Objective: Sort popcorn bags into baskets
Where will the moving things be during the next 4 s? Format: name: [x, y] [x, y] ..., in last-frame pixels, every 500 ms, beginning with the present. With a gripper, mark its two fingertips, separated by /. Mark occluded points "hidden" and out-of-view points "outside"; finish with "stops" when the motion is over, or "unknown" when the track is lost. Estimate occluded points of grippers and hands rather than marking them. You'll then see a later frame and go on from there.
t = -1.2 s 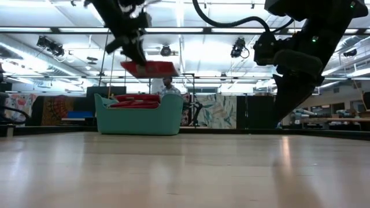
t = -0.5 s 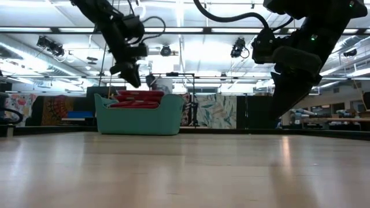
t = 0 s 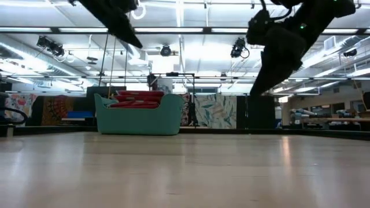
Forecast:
robot's left gripper: [142, 47]/[142, 46] [129, 34]/[128, 30] [117, 32]/[117, 28] [108, 38]/[107, 33] [94, 24]/[93, 23] [96, 28]/[95, 27] stops
robot's right gripper: [251, 97]/[252, 97] [252, 73]/[252, 75] [265, 66]/[264, 69] [271, 63]/[270, 66] [272, 47]/[271, 50] [272, 63]/[272, 65] stops

